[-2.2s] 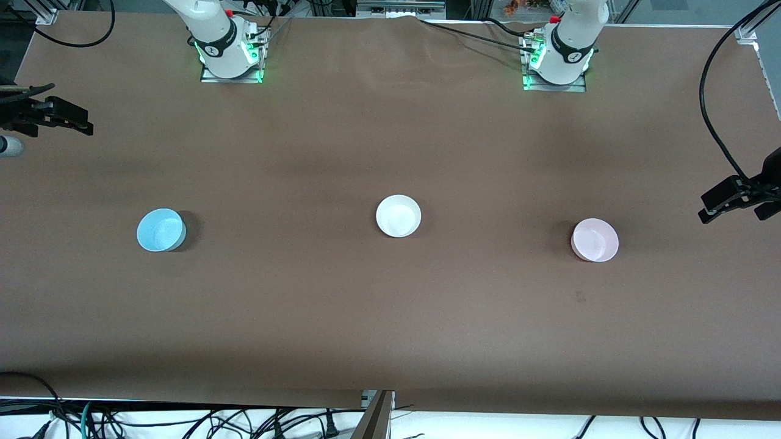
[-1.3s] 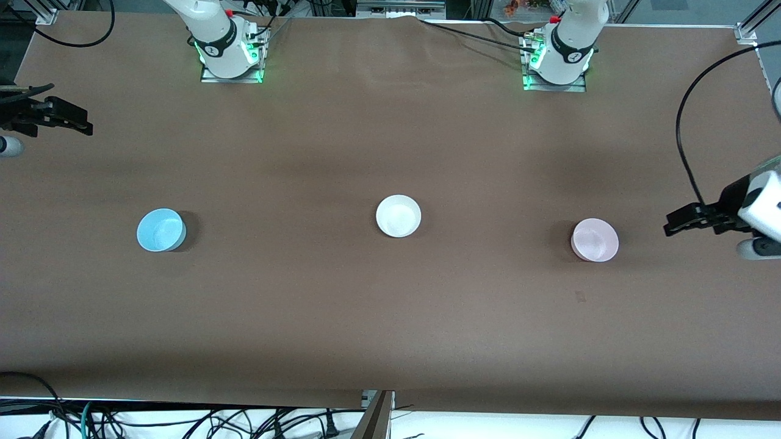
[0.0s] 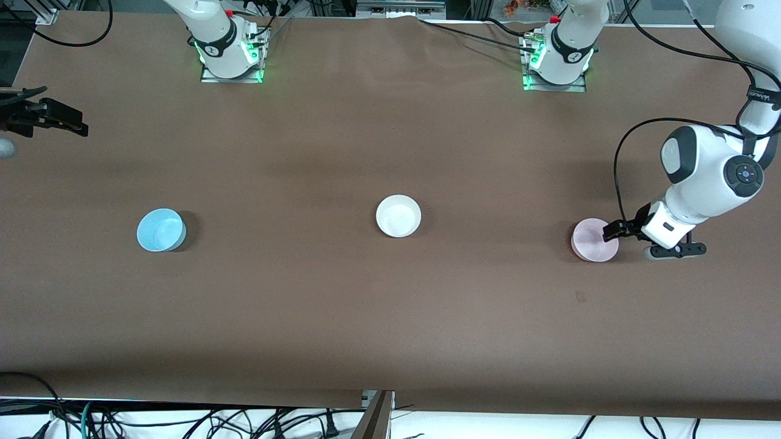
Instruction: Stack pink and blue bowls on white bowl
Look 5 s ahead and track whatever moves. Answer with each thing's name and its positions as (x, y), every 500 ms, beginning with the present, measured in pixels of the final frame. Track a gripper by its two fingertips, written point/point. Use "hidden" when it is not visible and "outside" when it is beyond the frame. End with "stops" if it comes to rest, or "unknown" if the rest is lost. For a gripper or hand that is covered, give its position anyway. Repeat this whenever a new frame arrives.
pink bowl: (594, 240) (594, 240) (594, 240) (594, 240) (594, 240) (593, 239) (592, 237) (584, 243) (551, 249) (496, 240) (451, 226)
robot's left gripper: (606, 239)/(637, 236) (602, 234)/(630, 233) (599, 233)/(623, 232) (601, 236)/(620, 235) (604, 236)/(618, 236) (607, 236)/(616, 236) (612, 237)/(612, 237) (609, 243)/(610, 243) (576, 249)/(577, 249) (516, 236)/(516, 236) (467, 219)/(468, 219)
robot's right gripper: (33, 133)/(84, 132) (45, 151)/(94, 150) (53, 165)/(99, 165) (65, 198)/(106, 199) (79, 226)/(118, 226) (99, 244)/(135, 244) (115, 246)/(147, 246) (120, 241)/(148, 239) (126, 238)/(151, 236) (137, 236)/(150, 235) (145, 234)/(147, 234)

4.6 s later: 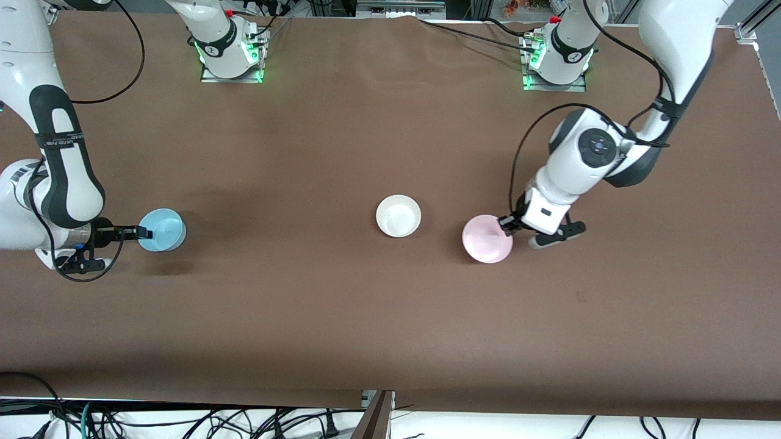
pink bowl: (487, 239) (444, 223) (415, 206) (403, 203) (397, 211) (398, 215) stops
blue bowl: (161, 230) (166, 232) (168, 229) (187, 229) (218, 230) (247, 229) (279, 231) (302, 233) (323, 233) (349, 231) (372, 229)
robot's left gripper: (506, 233)/(506, 233) (461, 216)/(462, 215) (432, 197)/(433, 196) (418, 190)/(419, 190) (413, 201)/(414, 201) (414, 205)/(414, 204) (413, 207)/(414, 206) (414, 209)/(415, 208) (411, 215)/(420, 210) (407, 227)/(421, 218) (414, 238)/(428, 228)
robot's right gripper: (138, 236)/(150, 235) (146, 233)/(147, 233) (149, 232)/(150, 232) (164, 233)/(165, 233) (197, 233)/(197, 233) (226, 229)/(227, 229) (257, 228)/(258, 228) (281, 228)/(282, 229) (303, 227)/(303, 227) (322, 227)/(323, 228) (351, 223)/(352, 224)

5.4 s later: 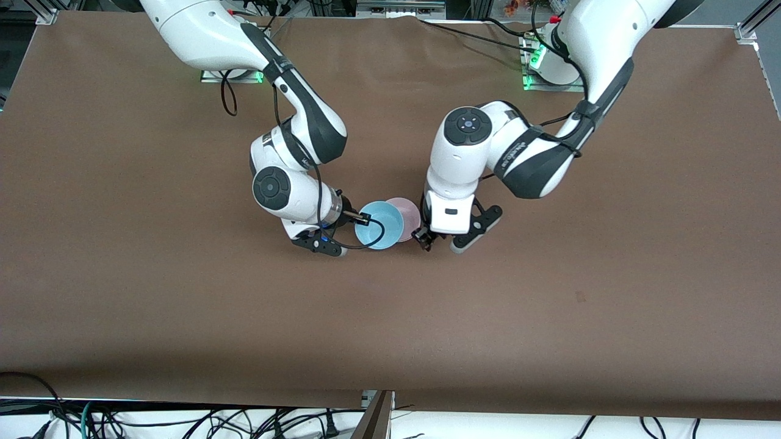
blue bowl: (379, 226) (394, 220) stops
robot's left gripper: (425, 247)/(439, 236) (481, 264)/(496, 250) (564, 272)/(582, 260) (635, 268)/(656, 260) (689, 249)/(715, 244) (718, 248)/(746, 241) (738, 246)/(767, 237) (744, 226)/(773, 219) (726, 186)/(762, 179) (689, 176)/(739, 171) (672, 174)/(724, 172)
robot's right gripper: (358, 220)/(359, 220) (375, 216)/(376, 216) (379, 217)/(380, 217) (379, 218)/(380, 218) (377, 213)/(378, 213) (376, 212)/(377, 212) (364, 213)/(382, 218) (309, 221)/(343, 226) (196, 213)/(237, 208) (105, 168)/(154, 166) (67, 149)/(120, 151)

